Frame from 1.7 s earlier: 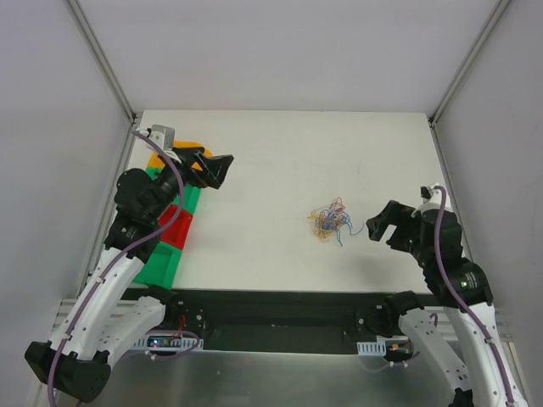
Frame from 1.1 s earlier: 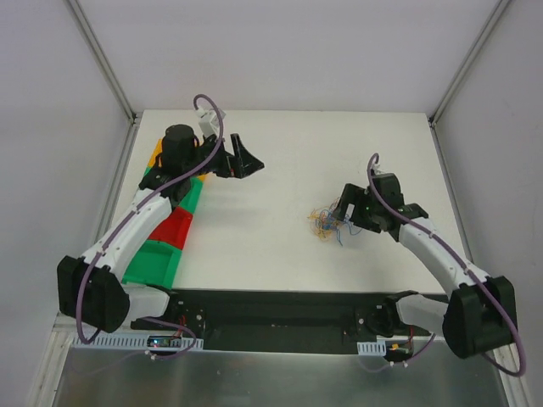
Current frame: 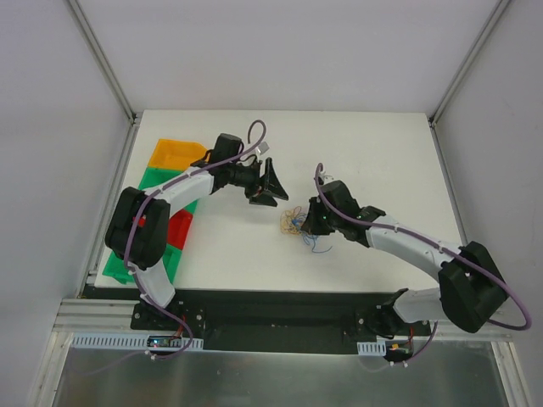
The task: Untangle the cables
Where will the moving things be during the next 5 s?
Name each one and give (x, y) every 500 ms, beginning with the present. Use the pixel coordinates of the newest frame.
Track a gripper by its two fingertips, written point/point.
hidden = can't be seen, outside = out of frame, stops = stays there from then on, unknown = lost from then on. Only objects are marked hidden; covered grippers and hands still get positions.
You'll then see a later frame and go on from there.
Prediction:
red cable: (300, 219) (296, 230) (301, 231) (302, 231) (302, 231) (301, 229) (297, 220) (282, 208) (262, 216) (262, 211) (253, 201)
blue cable: (309, 231) (303, 237) (305, 238) (305, 239) (304, 240) (304, 236) (305, 229) (294, 223) (266, 233) (270, 234) (287, 231)
blue cable: (307, 230) (302, 237) (305, 238) (305, 240) (304, 241) (304, 237) (305, 230) (294, 225) (266, 234) (270, 236) (287, 234)
yellow cable: (294, 223) (291, 238) (296, 243) (297, 245) (297, 246) (295, 242) (295, 235) (285, 230) (257, 240) (261, 242) (274, 237)
robot's left gripper: (279, 203)/(289, 196) (282, 207)/(292, 202) (291, 220)/(303, 222) (290, 229)/(304, 231) (291, 229)/(300, 230) (297, 235)/(299, 235) (284, 202)/(285, 202) (263, 182)/(264, 183) (272, 186)/(273, 187) (260, 186)/(261, 188) (214, 169)/(216, 170)
robot's right gripper: (302, 228)/(302, 228) (303, 238)/(303, 238) (312, 236)/(312, 236) (312, 240)/(312, 240) (307, 244)/(307, 244) (306, 245)/(306, 245) (328, 237)/(328, 237) (341, 237)/(360, 239) (272, 217)/(292, 213) (260, 222)/(273, 224) (336, 217)/(346, 222)

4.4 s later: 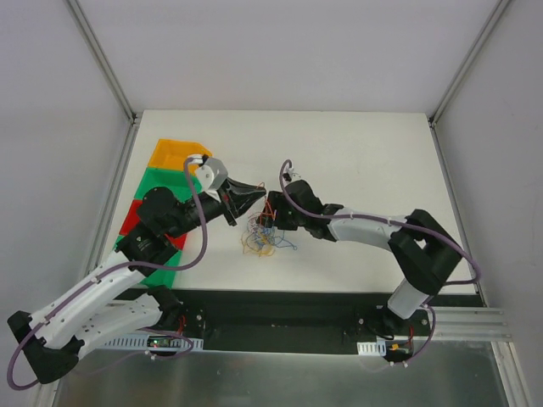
red cable: (263, 213) (255, 201) (245, 202) (269, 191) (298, 182) (331, 185) (331, 183) (329, 175) (321, 204) (320, 218) (313, 224)
blue cable: (267, 234) (289, 231) (271, 227) (291, 219) (316, 213) (350, 221) (344, 225) (341, 230) (334, 243) stops
blue cable: (267, 236) (289, 235) (273, 230) (291, 222) (316, 216) (352, 222) (349, 227) (342, 232) (335, 244) stops
yellow cable: (259, 242) (276, 237) (262, 238) (279, 229) (305, 219) (350, 210) (350, 214) (341, 221) (331, 231) stops
robot's left gripper: (265, 188)/(266, 189) (223, 171)/(224, 172) (216, 167)/(217, 167) (220, 168)/(221, 169) (243, 178)/(244, 179) (282, 198)/(283, 199) (289, 201)/(290, 203) (287, 199)/(288, 200) (290, 201)/(291, 202) (293, 204)/(303, 220) (282, 189)/(294, 220)
robot's right gripper: (258, 220)/(273, 222) (322, 219)/(331, 222) (299, 222)/(320, 216) (253, 212)/(262, 207) (342, 175)/(342, 175) (359, 188)/(359, 188) (370, 132)/(370, 132) (365, 121)/(365, 121) (347, 162)/(347, 162) (335, 179)/(335, 179) (319, 188)/(319, 188)

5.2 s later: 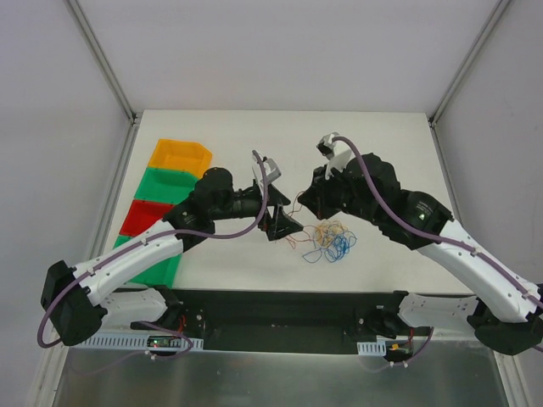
red cable: (305, 226) (287, 222) (282, 219) (269, 205) (228, 192) (227, 177) (193, 130) (182, 107) (178, 127) (170, 150) (168, 150)
blue cable: (333, 246) (333, 246) (333, 246) (346, 247) (359, 243) stops
blue cable: (337, 247) (337, 247) (337, 247) (351, 250) (363, 250) stops
yellow cable: (329, 233) (329, 233) (329, 233) (347, 235) (365, 237) hidden hidden hidden hidden hidden hidden
robot's left gripper: (291, 202)/(303, 226) (297, 212)/(298, 213) (294, 205)/(294, 206) (279, 186)/(280, 187) (244, 173)/(245, 173) (225, 157)/(226, 157) (186, 105)/(188, 105) (181, 85)/(182, 85) (172, 133)/(173, 133) (158, 140)/(159, 139) (165, 132)/(166, 131)
robot's right gripper: (300, 197)/(300, 197) (298, 206)/(306, 201) (300, 239)/(326, 232) (327, 225)/(349, 232) (338, 219)/(365, 222) (325, 232)/(348, 226) stops

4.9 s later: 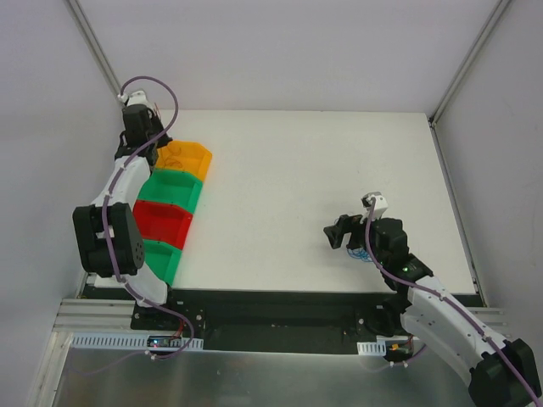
red cable: (167, 150) (176, 153) (178, 158) (187, 145) (183, 157) stops
robot's left gripper: (163, 133)/(164, 133) (177, 138)/(179, 138) (174, 155)/(175, 155) (191, 121)/(192, 121) (177, 155)/(178, 155) (175, 160)/(176, 159) (179, 154)/(179, 153) (171, 159)/(177, 143) (167, 145)/(180, 135) (175, 145)/(179, 144) (158, 160)/(176, 153)

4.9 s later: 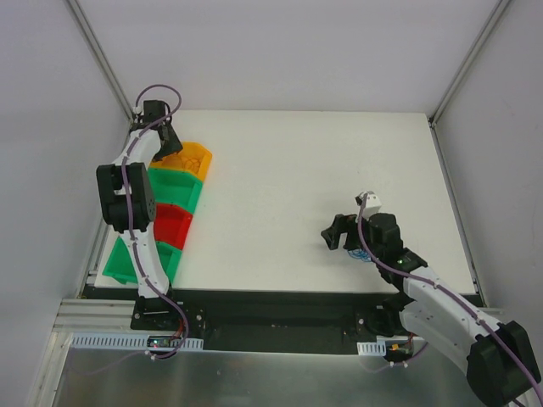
blue cable: (359, 243) (359, 243) (359, 243) (349, 242) (318, 242) stops
blue cable: (363, 250) (363, 250) (363, 250) (354, 250) (322, 251) stops
yellow cable: hidden (367, 238) (367, 238) (362, 240) (337, 247) stops
robot's left gripper: (161, 158)/(176, 152) (172, 130)/(196, 118) (233, 155)/(251, 149) (295, 194)/(310, 195) (298, 203)/(311, 203) (294, 224)/(311, 222) (303, 227)/(304, 227) (301, 209)/(319, 210) (294, 225)/(313, 218) (305, 233)/(314, 226) (309, 225)/(313, 222)
robot's right gripper: (322, 231)/(346, 227) (340, 225)/(367, 230) (362, 233)/(389, 245) (344, 246)/(349, 247) (322, 249)/(336, 250) (320, 249)/(335, 251) (315, 248)/(336, 251) (319, 240)/(341, 246) (327, 236)/(347, 243) (326, 239)/(346, 246) (316, 241)/(337, 248)

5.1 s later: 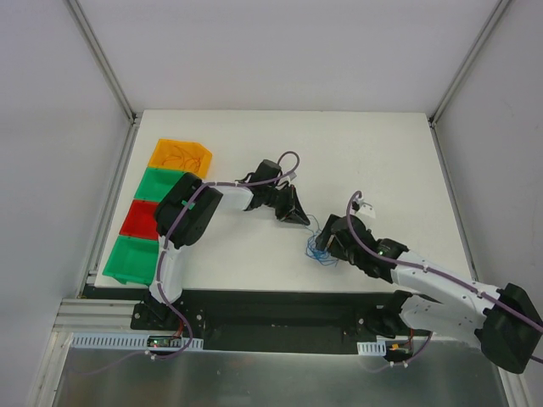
blue cable: (318, 242) (317, 241) (278, 189) (231, 164) (226, 163) (211, 156) (200, 171) (177, 173) (170, 178) (167, 181) (168, 184)
blue cable: (322, 251) (322, 249) (344, 245) (359, 244) stops
yellow cable: (334, 246) (337, 247) (362, 246) hidden hidden hidden hidden hidden hidden hidden hidden
robot's left gripper: (310, 222)/(310, 222) (309, 214)/(310, 213) (261, 150)/(262, 150) (206, 129)/(207, 129) (229, 139)/(230, 139) (213, 132)/(214, 133) (181, 123)/(183, 123) (163, 121)/(164, 121) (152, 139)/(153, 139) (153, 162)/(154, 161) (166, 180)/(167, 178)
robot's right gripper: (318, 239)/(338, 247) (314, 230)/(336, 236) (345, 241)/(367, 250) (382, 240)/(402, 255) (366, 240)/(388, 250) (361, 239)/(383, 247) stops

